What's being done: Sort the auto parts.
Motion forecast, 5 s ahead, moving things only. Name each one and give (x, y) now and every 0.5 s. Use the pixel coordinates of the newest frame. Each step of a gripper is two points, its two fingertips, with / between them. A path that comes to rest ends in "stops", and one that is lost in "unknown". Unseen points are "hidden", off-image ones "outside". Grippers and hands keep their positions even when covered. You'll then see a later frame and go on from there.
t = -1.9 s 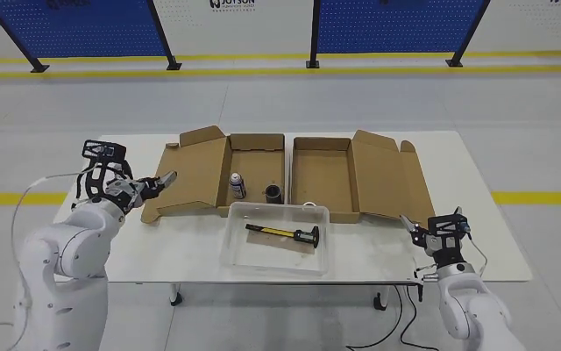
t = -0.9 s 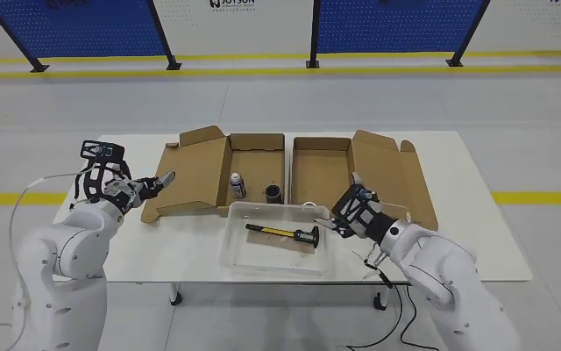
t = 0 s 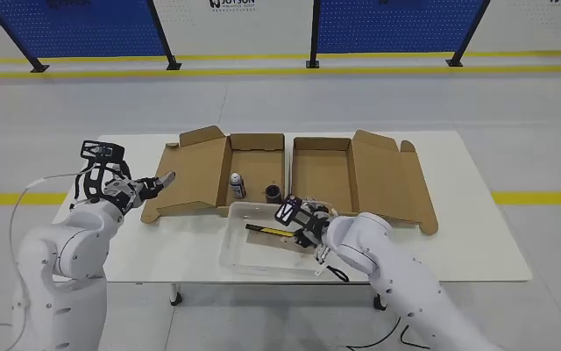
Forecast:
robot's right gripper: (287, 241)/(314, 200) (281, 247)/(307, 205) (284, 256)/(307, 214) (284, 255)/(307, 213) (280, 256)/(303, 213) (287, 257)/(311, 217) (290, 251)/(310, 219) (289, 251)/(305, 223) (290, 248)/(301, 229) (287, 255)/(298, 236) (287, 261)/(304, 233)

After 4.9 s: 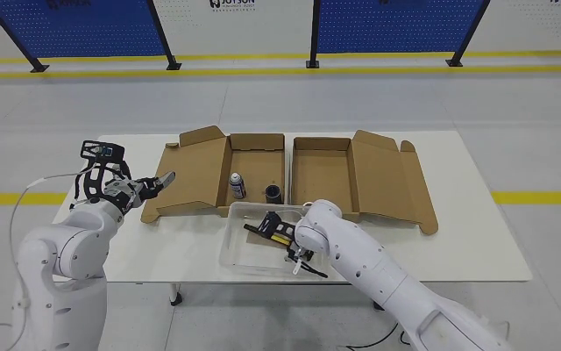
black and yellow digital caliper: (280, 240) (277, 239) (273, 235) (263, 223) (260, 217) (269, 198) (283, 171) (318, 145) (335, 148) (331, 163) (330, 171)
robot's right gripper: (287, 261)/(304, 232) (291, 250)/(295, 243) (287, 248)/(291, 241) (278, 240)/(283, 233) (268, 237)/(272, 232) (266, 237)/(270, 232) (276, 207)/(281, 202) (316, 166)/(323, 165) (332, 166)/(339, 167) (329, 178)/(337, 179) (329, 188)/(336, 189)

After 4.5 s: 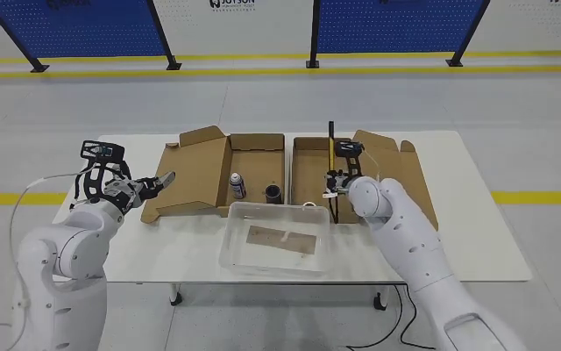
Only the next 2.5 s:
black and yellow digital caliper: (331, 162) (330, 171) (330, 179) (329, 188) stops
robot's right gripper: (329, 177)/(337, 178) (329, 188)/(336, 188) (328, 193)/(335, 194) (323, 194)/(342, 195) (313, 178)/(347, 180) (316, 168)/(357, 163)

